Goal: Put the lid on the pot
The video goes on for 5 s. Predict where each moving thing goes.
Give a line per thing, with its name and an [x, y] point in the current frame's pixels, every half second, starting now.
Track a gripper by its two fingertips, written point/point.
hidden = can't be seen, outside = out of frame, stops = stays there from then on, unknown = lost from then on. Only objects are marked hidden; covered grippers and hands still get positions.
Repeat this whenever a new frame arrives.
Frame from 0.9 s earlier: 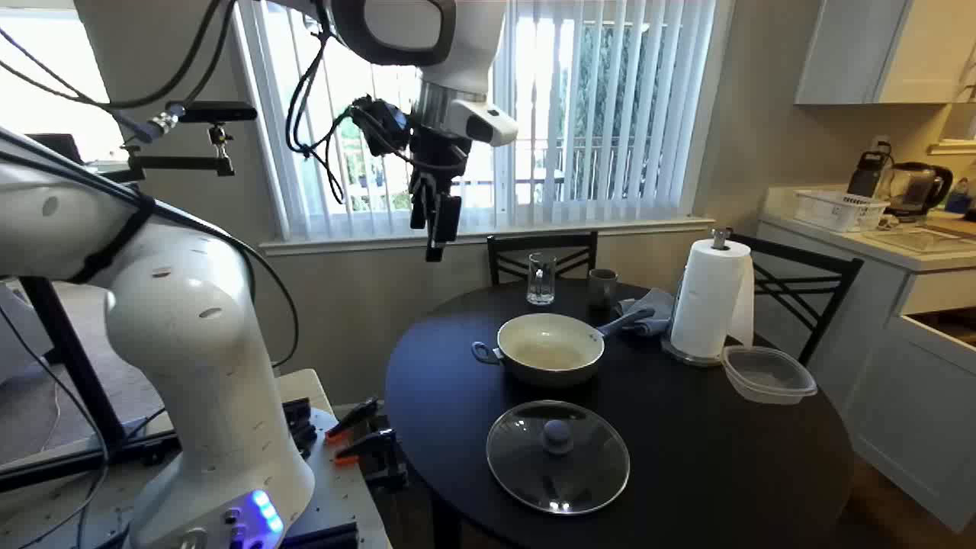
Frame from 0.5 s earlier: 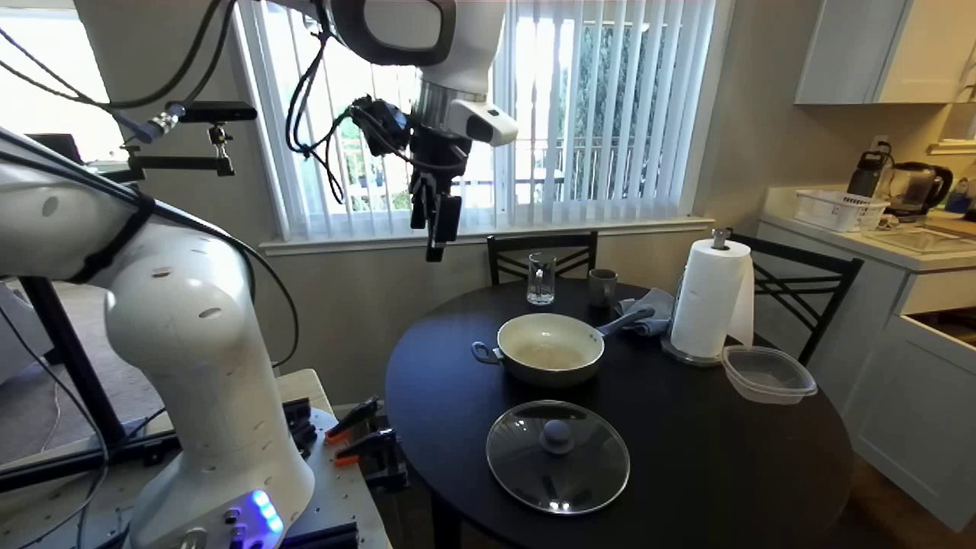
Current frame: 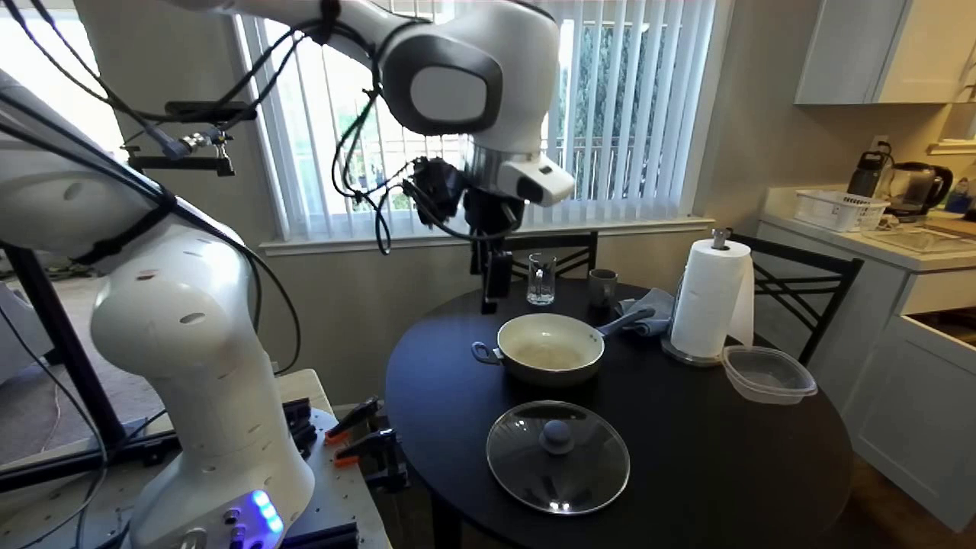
gripper: [488, 314]/[478, 279] [511, 410]/[510, 371] [522, 436]/[526, 402] [524, 437]/[529, 404] [518, 443]/[522, 415] [539, 442]/[541, 413] [547, 456]/[555, 423] [548, 454]/[557, 420] [549, 453]/[558, 420] [555, 448]/[559, 427] [555, 447]/[559, 426]

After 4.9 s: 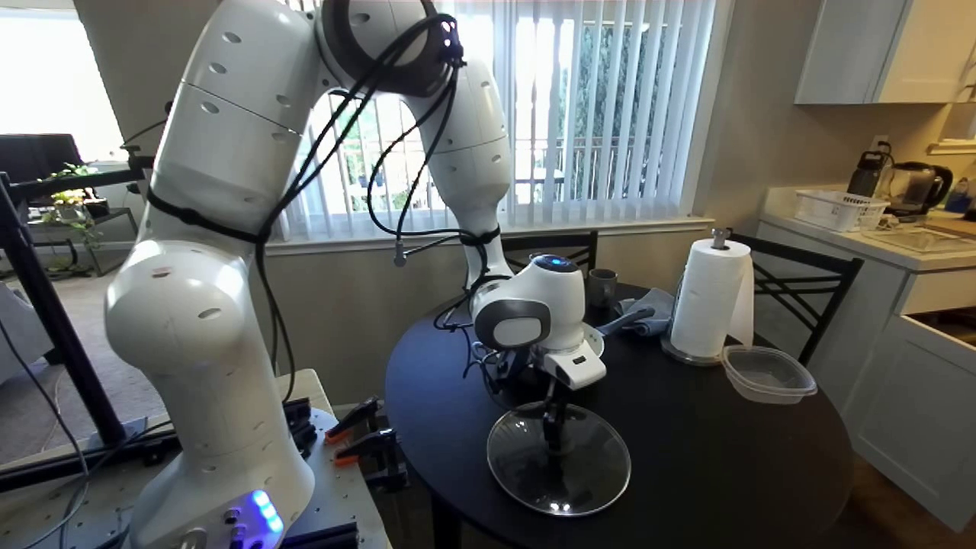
glass lid with knob: [560, 457] [556, 452] [553, 447] [552, 429] [558, 387] [551, 349] [547, 339] stops
gripper: [555, 447]/[559, 427] [546, 436]/[549, 417] [545, 434]/[548, 416] [547, 428]/[551, 408] [555, 383]/[557, 366] [552, 330]/[550, 320] [553, 333]/[549, 324] [550, 333]/[543, 323] [551, 328]/[543, 318] [549, 326]/[541, 316] [550, 325]/[538, 312]

